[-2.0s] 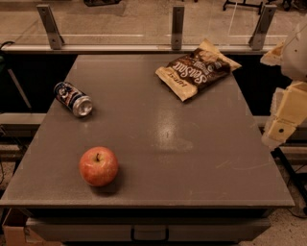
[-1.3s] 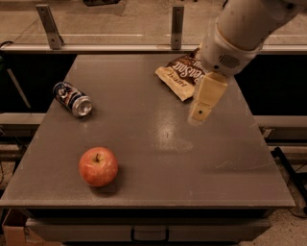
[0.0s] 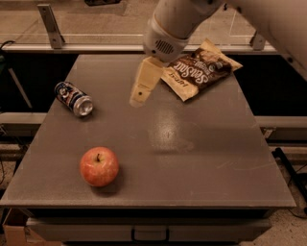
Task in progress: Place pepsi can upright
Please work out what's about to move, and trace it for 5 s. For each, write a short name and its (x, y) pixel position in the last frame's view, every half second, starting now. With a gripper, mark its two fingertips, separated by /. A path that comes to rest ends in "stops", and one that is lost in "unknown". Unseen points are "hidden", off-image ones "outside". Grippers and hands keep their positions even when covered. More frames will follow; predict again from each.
blue pepsi can: (73, 99) (73, 99) (73, 99) (73, 99) (73, 99) (74, 98) (76, 94) (84, 83) (81, 75) (75, 75) (73, 74)
robot gripper: (135, 104)/(146, 48) (100, 103)/(120, 52) (66, 102)/(93, 56) (42, 104)/(79, 62) (43, 110)/(89, 75) (55, 106)/(85, 82) (62, 101)/(83, 84) (67, 87)/(87, 71) (59, 79)/(77, 62) (54, 76)/(71, 60) (52, 73)/(70, 57)

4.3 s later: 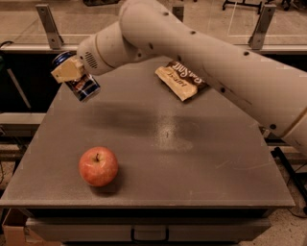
blue pepsi can: (76, 76) (74, 74) (86, 81) (114, 90) (134, 95) (147, 100) (153, 108) (159, 113) (164, 117) (165, 120) (160, 123)
robot gripper: (54, 77)/(71, 61) (52, 74)/(70, 58) (64, 80)/(82, 63) (93, 90)/(110, 72) (115, 96)/(130, 76) (131, 102)/(144, 79) (138, 111)/(151, 86) (145, 118)/(157, 91) (152, 124)/(161, 94) (158, 133)/(164, 93) (168, 150)/(166, 84)

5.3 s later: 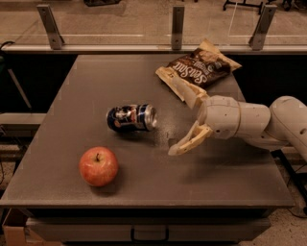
blue pepsi can: (131, 118) (130, 114) (131, 113) (130, 113) (129, 115) (132, 111) (133, 110) (135, 110) (137, 110) (138, 104) (133, 91)
robot gripper: (171, 152)/(174, 81) (163, 142)/(176, 77) (140, 123)/(168, 70) (122, 109)/(160, 65) (114, 104)/(153, 65) (104, 112)/(139, 70) (94, 126)/(129, 83) (101, 122)/(129, 88) (109, 119)/(129, 93) (113, 110)/(128, 91) (106, 93)/(121, 76)

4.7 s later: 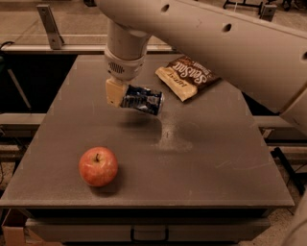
blue pepsi can: (138, 98) (130, 87) (125, 85) (124, 89) (128, 94) (131, 99) (133, 103) (134, 106) (138, 105) (141, 104) (141, 104)
robot gripper: (113, 104)/(127, 85) (103, 88)/(118, 71) (98, 83)/(113, 66) (100, 85)/(113, 67) (109, 90)/(120, 70) (116, 95)/(125, 74) (119, 99)/(128, 78) (121, 103)/(130, 82) (131, 113)/(145, 78) (145, 120)/(166, 72) (160, 115)/(184, 68)

